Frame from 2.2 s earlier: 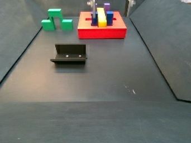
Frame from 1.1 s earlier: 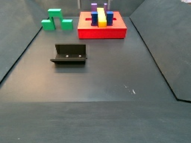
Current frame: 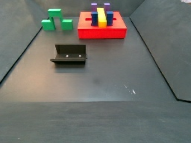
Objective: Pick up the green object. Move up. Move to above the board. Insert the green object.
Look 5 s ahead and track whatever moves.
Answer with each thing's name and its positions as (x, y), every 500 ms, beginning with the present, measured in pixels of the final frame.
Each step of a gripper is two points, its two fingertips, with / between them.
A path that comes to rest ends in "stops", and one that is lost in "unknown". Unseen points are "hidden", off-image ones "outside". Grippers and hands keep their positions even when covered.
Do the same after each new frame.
gripper: outside outside outside outside/(78, 1) (58, 6)/(75, 8) (56, 6)/(72, 9) (56, 9)/(72, 11) (56, 7)/(72, 10) (57, 6)/(73, 7) (56, 4)/(72, 5) (56, 1)/(72, 3)

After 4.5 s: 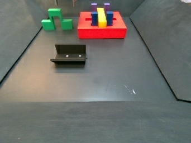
gripper: (56, 4)/(72, 5) (56, 1)/(72, 3) (59, 11)/(74, 13) (54, 9)/(69, 11) (52, 11)/(67, 13) (55, 9)/(69, 11) (57, 5)/(71, 8) outside/(67, 2) outside (46, 0)/(62, 2) (46, 4)/(62, 5)

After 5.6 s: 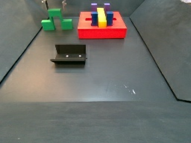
green arch-shaped block: (57, 20) (57, 20) (58, 20) (59, 19) (59, 19) (58, 15) (55, 0) hidden hidden hidden hidden
gripper: (47, 8)/(62, 9) (47, 14)/(63, 15) (53, 13)/(60, 13) (54, 13)/(61, 13) (54, 13)/(61, 14) (53, 11)/(60, 12) outside outside outside outside outside

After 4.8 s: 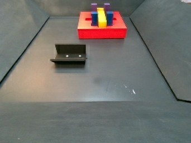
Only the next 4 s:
green arch-shaped block: hidden (99, 0) (97, 0) (98, 1) (100, 3) (101, 4) (102, 6) (102, 9) (101, 11)
gripper: outside outside outside outside outside outside outside (97, 3)/(104, 3) (97, 4)/(104, 4)

